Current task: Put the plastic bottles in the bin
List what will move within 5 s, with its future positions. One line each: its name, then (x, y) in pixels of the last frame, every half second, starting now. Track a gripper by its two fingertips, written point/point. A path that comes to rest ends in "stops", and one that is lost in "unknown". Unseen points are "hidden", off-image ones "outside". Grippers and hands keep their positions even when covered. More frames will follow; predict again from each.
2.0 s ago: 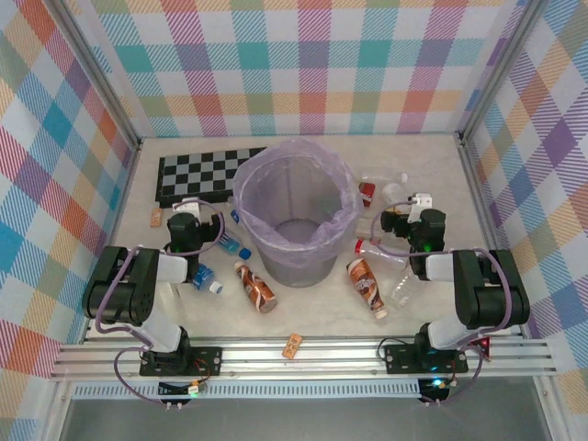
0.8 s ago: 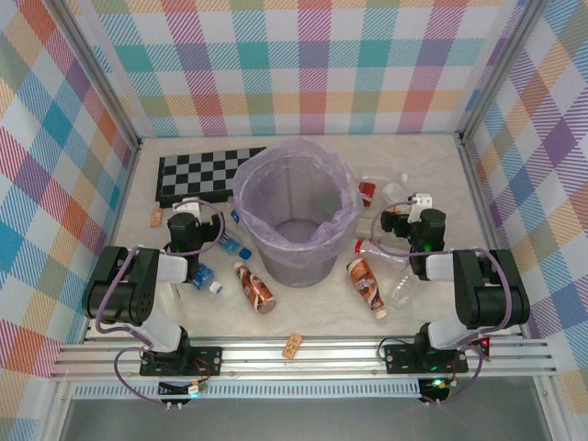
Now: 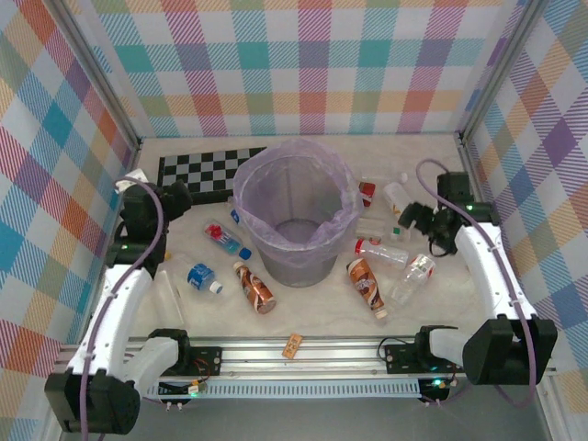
clear bottle with white cap and red-white label: (413, 279) (413, 279) (413, 279) (410, 277) (424, 214) (362, 142) (295, 184) (297, 205) (296, 210) (294, 216) (292, 220)
robot's left gripper: (142, 205)/(175, 187) (205, 184)/(233, 177) (237, 205)/(262, 199) stops
robot's right gripper: (407, 222)/(438, 240) (399, 263)/(426, 284) (396, 274)/(418, 291) (400, 273)/(414, 285) (414, 211)/(430, 221) (327, 149)/(343, 149) (290, 205)/(305, 200) (297, 230)/(311, 225) (295, 231)/(309, 226) (292, 246)/(309, 240) (287, 247)/(310, 241)

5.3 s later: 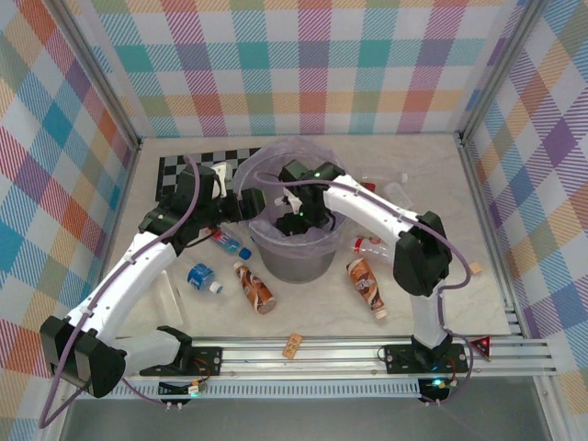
clear bottle with white and yellow label: (404, 208) (404, 208) (404, 208) (404, 208) (406, 209) (406, 209) (406, 174) (386, 141) (312, 173) (292, 205) (292, 210)
robot's left gripper: (236, 206)/(262, 200) (229, 190)/(260, 187) (222, 196)/(249, 195) (229, 210)/(254, 208) (232, 207)/(257, 205) (233, 207)/(258, 204) (234, 205)/(258, 203) (235, 205)/(260, 202) (231, 205)/(253, 203) (236, 211)/(251, 210) (240, 209)/(253, 208)
robot's right gripper: (284, 245)/(313, 238) (288, 199)/(320, 189) (379, 169)/(416, 169) (405, 200)/(436, 206) (394, 208)/(421, 211) (396, 207)/(414, 210) (405, 187)/(423, 190) (382, 139)/(401, 140) (300, 178)/(317, 173) (288, 211)/(304, 204) (285, 227)/(301, 221)

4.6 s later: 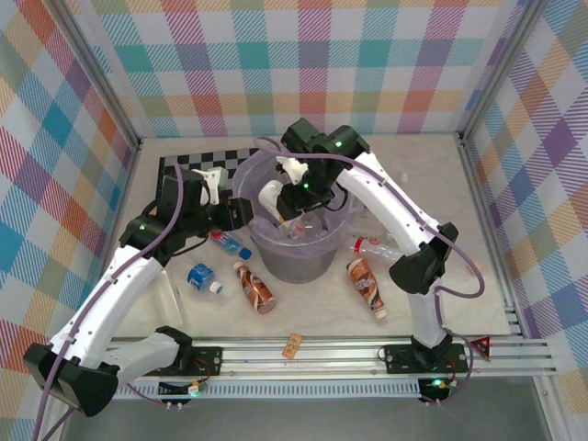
clear bottle with white cap and red-white label: (290, 225) (290, 225) (293, 226) (298, 227) stops
clear bottle with white and yellow label: (290, 210) (293, 210) (306, 198) (307, 172) (285, 188) (284, 210) (286, 226) stops
robot's right gripper: (288, 216)/(303, 209) (285, 229)/(301, 224) (300, 200)/(317, 193) (306, 177)/(323, 170) (276, 191)/(291, 185) (280, 224)/(300, 218) (280, 190)/(309, 181) (378, 193)/(396, 198) (361, 208)/(369, 217) (356, 218)/(359, 222) (357, 217)/(363, 225)

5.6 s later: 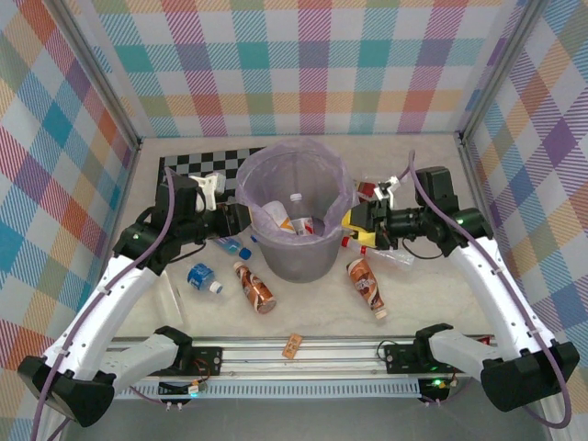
clear bottle with red cap: (381, 252) (381, 252) (381, 252) (381, 252) (381, 253) (380, 254) (379, 253) (386, 244) (408, 222) (422, 188) (385, 152)
brown coffee bottle: (366, 287) (366, 287) (366, 287) (366, 287) (366, 287) (366, 287) (366, 287) (363, 291) (355, 301) (350, 309) (353, 305)
robot's left gripper: (241, 217)/(251, 215) (242, 216)/(252, 214) (242, 215)/(252, 214) (242, 215)/(252, 214) (244, 214)/(254, 212) (245, 212)/(255, 211) (245, 212)/(255, 210) (245, 212)/(255, 210) (245, 212)/(255, 210) (247, 209)/(257, 208) (250, 205)/(259, 203)
robot's right gripper: (343, 224)/(350, 235) (344, 224)/(347, 229) (349, 236)/(349, 236) (352, 224)/(359, 233) (394, 219)/(417, 228) (389, 244)/(408, 267) (390, 244)/(403, 271) (390, 248)/(398, 267) (413, 240)/(416, 251) (441, 174)/(448, 182) (348, 130)/(355, 130)

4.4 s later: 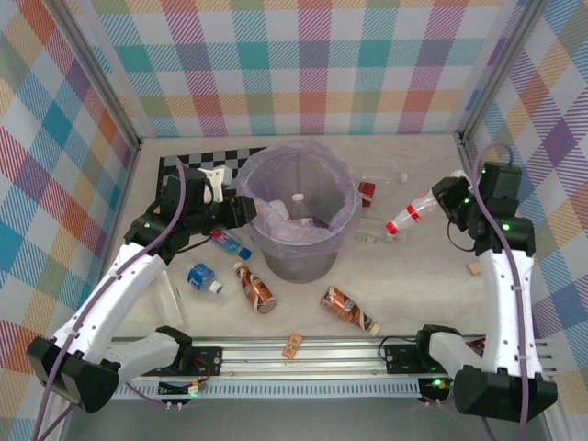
clear bottle with red cap: (425, 204) (398, 145) (333, 178) (307, 199) (311, 214) (318, 224) (324, 220) (328, 215) stops
robot's left gripper: (247, 209)/(257, 208) (249, 205)/(259, 204) (251, 203)/(260, 201) (251, 203)/(260, 201) (251, 203)/(260, 201) (252, 202)/(261, 200) (252, 202)/(262, 200) (253, 200)/(263, 198) (245, 195)/(267, 193) (244, 166)/(269, 167) (245, 176)/(270, 178)
robot's right gripper: (438, 188)/(444, 197) (379, 122)/(386, 123) (293, 170)/(301, 166) (298, 190)/(305, 186) (295, 208)/(311, 201) (289, 197)/(315, 184) (338, 171)/(371, 154) (381, 243)/(412, 244) (355, 294)/(382, 300) (341, 295)/(368, 299) (340, 299)/(364, 304)

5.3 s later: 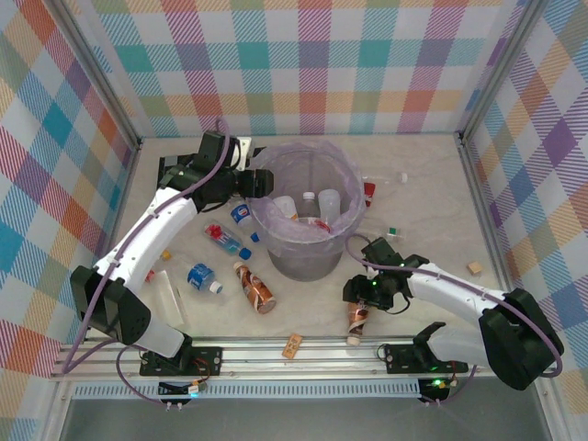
brown coffee bottle: (358, 311) (377, 275) (353, 227) (318, 175) (294, 185) (288, 192) (291, 197) (290, 204) (288, 211) hidden hidden
robot's left gripper: (244, 180)/(269, 182) (245, 179)/(270, 181) (247, 179)/(271, 181) (236, 173)/(259, 174) (248, 202)/(264, 200) stops
robot's right gripper: (347, 299)/(365, 304) (366, 270)/(382, 275) (389, 176)/(407, 180) (311, 146)/(327, 144) (277, 171)/(292, 169) (275, 184)/(290, 184) (280, 191)/(294, 190) (273, 201)/(296, 199) (275, 204)/(290, 203) (323, 144)/(342, 144) (383, 164)/(411, 184)

